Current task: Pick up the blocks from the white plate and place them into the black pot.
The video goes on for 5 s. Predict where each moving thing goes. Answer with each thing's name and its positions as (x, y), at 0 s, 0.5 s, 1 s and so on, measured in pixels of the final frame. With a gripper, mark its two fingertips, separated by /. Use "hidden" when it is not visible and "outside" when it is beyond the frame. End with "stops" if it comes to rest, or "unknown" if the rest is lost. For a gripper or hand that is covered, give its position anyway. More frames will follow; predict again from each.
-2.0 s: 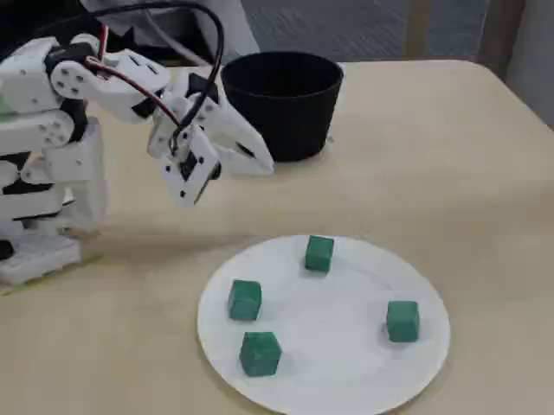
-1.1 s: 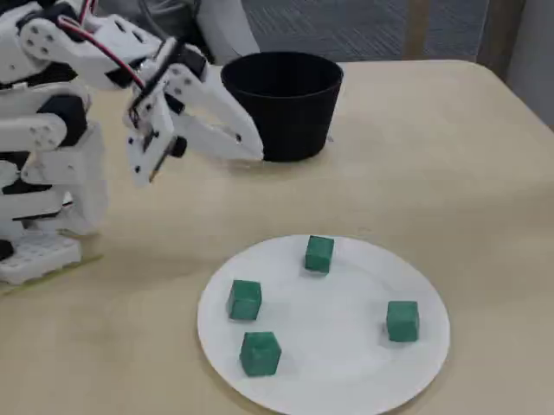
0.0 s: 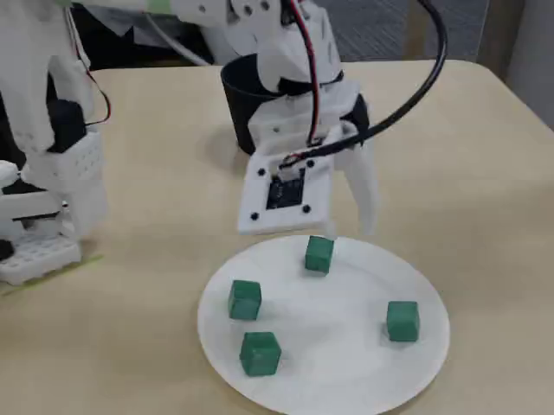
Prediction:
green block: (403, 321) (403, 321) (403, 321) (403, 321) hidden (472, 32) (448, 4) hidden (269, 49) hidden hidden
gripper: (336, 238)/(362, 235) (340, 280)/(410, 283) (364, 304)/(442, 310) (357, 320)/(429, 330) (392, 330)/(414, 333) (473, 201)/(497, 193) outside outside (264, 59)/(274, 51) (275, 62)/(302, 39) (308, 103)/(308, 103)

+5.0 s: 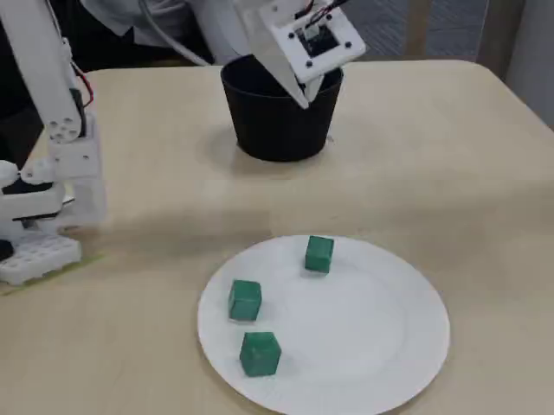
green block: (319, 254) (319, 254) (319, 254) (319, 254) (319, 254) (340, 229) (365, 197) hidden (295, 61) (298, 74) hidden
gripper: (308, 103)/(308, 103) (296, 204)/(296, 204) (288, 230)/(288, 230) (283, 242)/(342, 251) (293, 256)/(356, 267) (307, 263)/(344, 268) (334, 247)/(353, 248) (346, 55)/(359, 43) (300, 61)/(310, 49) (299, 86)/(319, 63) (317, 93)/(317, 93)

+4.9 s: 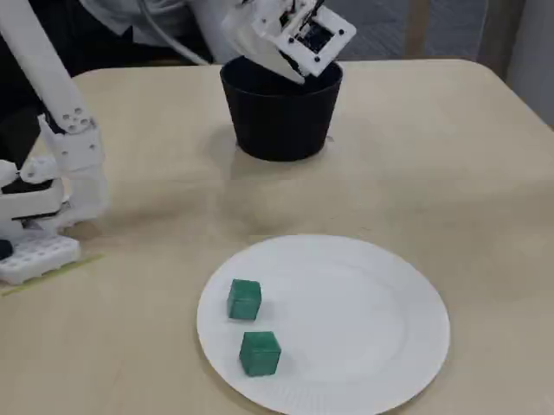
green block: (245, 300) (245, 300) (245, 300) (245, 300) (245, 300) (247, 299) (248, 298) (248, 298) (257, 284) (305, 214) (336, 93)
gripper: (309, 82)/(310, 80) (268, 219)/(268, 219) (260, 254)/(260, 254) (246, 279)/(246, 278) (232, 295)/(307, 284) (229, 288)/(298, 278) (196, 273)/(269, 268) (199, 284)/(270, 281) (205, 296)/(262, 296) (227, 292)/(248, 292) (341, 91)/(356, 79)

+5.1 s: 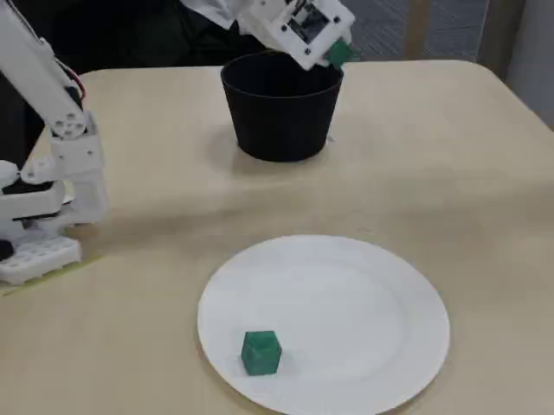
green block: (261, 354) (261, 354) (261, 354) (261, 354) (261, 354) (261, 354) (261, 354) (261, 354) (262, 355) (297, 250) (355, 73)
gripper: (329, 62)/(342, 49) (285, 49)/(294, 36) (279, 67)/(299, 37) (331, 81)/(331, 81) (341, 225)/(341, 225) (241, 282)/(241, 282) (243, 323)/(273, 353) (240, 322)/(276, 360) (260, 349)/(281, 370) (290, 343)/(306, 354) (390, 86)/(407, 73)

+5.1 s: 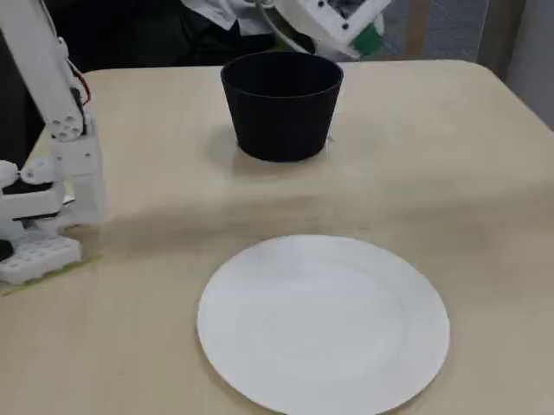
green block: (366, 38) (287, 20) (284, 49) hidden hidden hidden hidden hidden hidden hidden hidden
gripper: (366, 58)/(380, 45) (284, 41)/(293, 27) (281, 59)/(290, 46) (298, 60)/(298, 58) (341, 77)/(341, 77) (280, 146)/(281, 146) (260, 186)/(260, 186) (263, 190)/(263, 190) (265, 180)/(265, 180) stops

